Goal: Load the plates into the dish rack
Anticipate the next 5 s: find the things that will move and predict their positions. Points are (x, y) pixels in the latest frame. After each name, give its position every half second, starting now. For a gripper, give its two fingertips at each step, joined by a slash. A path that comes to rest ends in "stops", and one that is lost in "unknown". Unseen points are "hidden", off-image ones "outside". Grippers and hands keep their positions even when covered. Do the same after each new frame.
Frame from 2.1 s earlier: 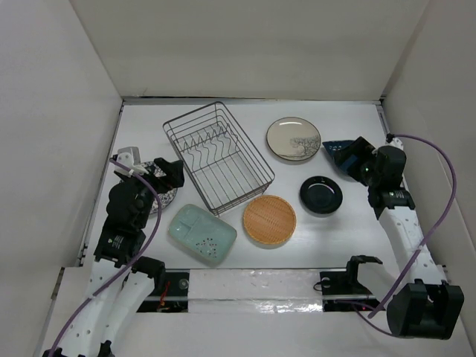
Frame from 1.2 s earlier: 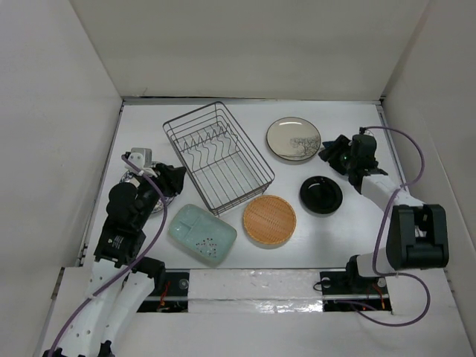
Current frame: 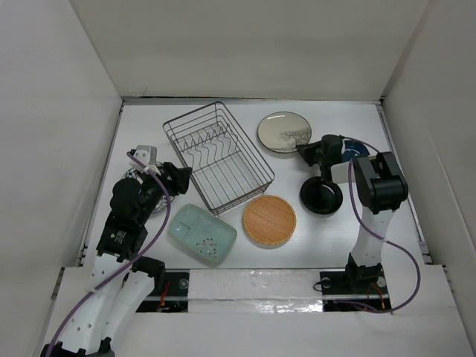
cream plate with tree pattern: (284, 132) (287, 107) (252, 85) (238, 107) (229, 116) (229, 119) (230, 122) (230, 124) (228, 120) (226, 116) (225, 115)
wire dish rack: (219, 157) (219, 157) (219, 157) (219, 157) (219, 157) (219, 156) (219, 155) (219, 154) (217, 150) (215, 146) (215, 145)
robot's right gripper: (298, 146)/(298, 146) (305, 119)/(305, 119) (266, 86)/(266, 86) (255, 109)/(255, 109) (242, 121)/(242, 121) (238, 109)/(251, 108) (236, 137)/(236, 137) (235, 210)/(235, 210) (245, 189)/(245, 189) (250, 188)/(251, 188) (273, 188)/(285, 186)

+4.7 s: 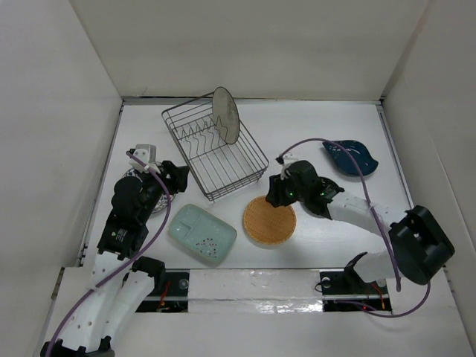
orange woven plate: (269, 219) (269, 219) (265, 225) (257, 228) (251, 151) (229, 109) (223, 112) (220, 121) stops
robot's right gripper: (265, 199)/(274, 195) (271, 196)/(281, 194) (271, 206)/(275, 206) (271, 210)/(271, 210) (271, 135)/(271, 135) (237, 88)/(237, 88) (230, 98)/(230, 98) (222, 110)/(225, 109) (234, 125)/(235, 125) (225, 218)/(234, 214) (210, 232)/(216, 230)

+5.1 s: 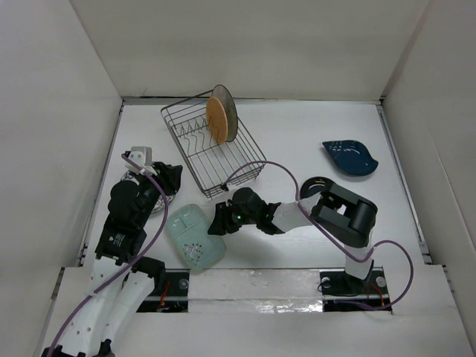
pale green rectangular plate: (196, 237) (201, 240) (207, 171) (203, 114) (208, 114) (212, 120) (213, 125) (215, 130) (216, 131) (218, 131) (223, 129)
robot's left gripper: (172, 164)/(181, 165) (170, 164)/(179, 165) (169, 164)/(178, 165) (168, 164)/(177, 165) (169, 164)/(178, 165) (170, 164)/(179, 165) (174, 165)/(183, 165) (177, 166)/(187, 165) (182, 170)/(190, 167) (185, 181)/(196, 175) (189, 173)/(202, 167)
robot's right gripper: (208, 232)/(213, 230) (215, 234)/(215, 234) (228, 171)/(228, 171) (219, 102)/(219, 102) (227, 108)/(227, 108) (220, 120)/(220, 120) (221, 125)/(222, 125) (223, 140)/(236, 136) (225, 141)/(238, 140) (230, 150)/(232, 149) (239, 150)/(242, 149)

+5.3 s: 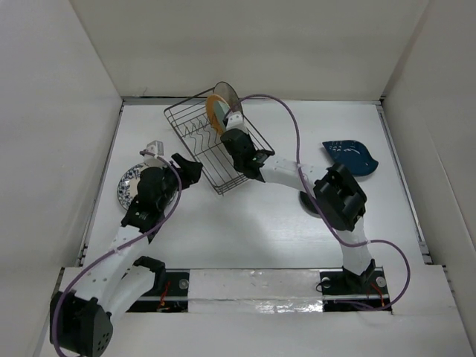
pale green rectangular plate: (227, 127) (219, 118) (216, 119) (216, 119) (216, 123) (217, 128) stops
small black plate: (321, 195) (321, 195) (321, 195) (321, 195) hidden (321, 195) (321, 195) (321, 195) (321, 195) (316, 197) (300, 197)
robot's left gripper: (188, 167)/(200, 162) (171, 154)/(187, 152) (166, 157)/(183, 157) (169, 162)/(186, 162) (169, 162)/(186, 162) (169, 163)/(186, 163) (173, 163)/(180, 163) stops
robot's right gripper: (245, 143)/(248, 142) (233, 130)/(236, 129) (228, 134)/(231, 133) (228, 135)/(231, 135) (223, 135)/(230, 133) (223, 117)/(237, 114) (332, 139)/(336, 141) (359, 167)/(366, 178) (351, 163)/(355, 174) (332, 176)/(338, 187) (313, 190)/(316, 192)

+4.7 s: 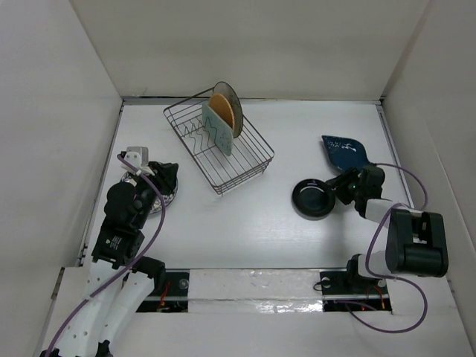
small black plate: (313, 198) (293, 196) (283, 192) (266, 161) (217, 108) (213, 116) (208, 123) stops
robot's left gripper: (172, 163)/(177, 163) (171, 163)/(177, 163) (170, 163)/(175, 163) (169, 163)/(174, 163) (169, 163)/(174, 163) (169, 163)/(175, 163) (170, 163)/(176, 163) (167, 163)/(176, 162) (166, 162)/(173, 158) (136, 195)/(144, 181) (142, 219)/(148, 199)
robot's right gripper: (325, 182)/(331, 190) (308, 189)/(311, 192) (298, 195)/(298, 195) (290, 161)/(290, 161) (229, 101)/(229, 101) (223, 106)/(223, 106) (216, 114)/(216, 114) (209, 130)/(217, 127) (223, 140)/(223, 140) (228, 178)/(231, 176) (228, 179)/(231, 177)

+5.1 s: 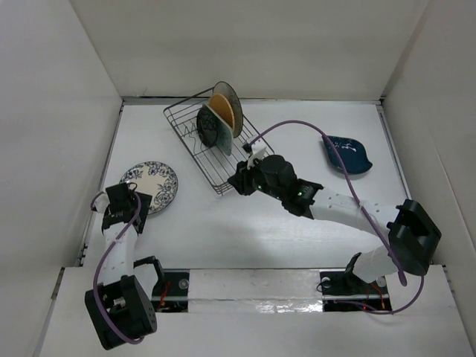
blue floral plate: (149, 187) (148, 186) (149, 184) (151, 177) (147, 162) (160, 149) (174, 136) (184, 141) (204, 119) (203, 113) (194, 116)
robot's left gripper: (142, 220)/(147, 200) (142, 211)/(143, 204) (137, 205)/(137, 203) (140, 194)/(140, 192) (124, 180)/(125, 178) (127, 159)/(127, 157) (151, 152)/(151, 150) (161, 160)/(164, 156) (159, 155)/(179, 146) (150, 155)/(176, 148) (153, 159)/(180, 154)
robot's right gripper: (228, 179)/(231, 177) (230, 178)/(233, 176) (228, 180)/(237, 175) (213, 169)/(229, 160) (189, 140)/(205, 132) (190, 127)/(206, 122) (187, 134)/(200, 130) (198, 137)/(199, 137) (214, 119)/(216, 119) (212, 100)/(215, 99) (203, 112)/(206, 110)

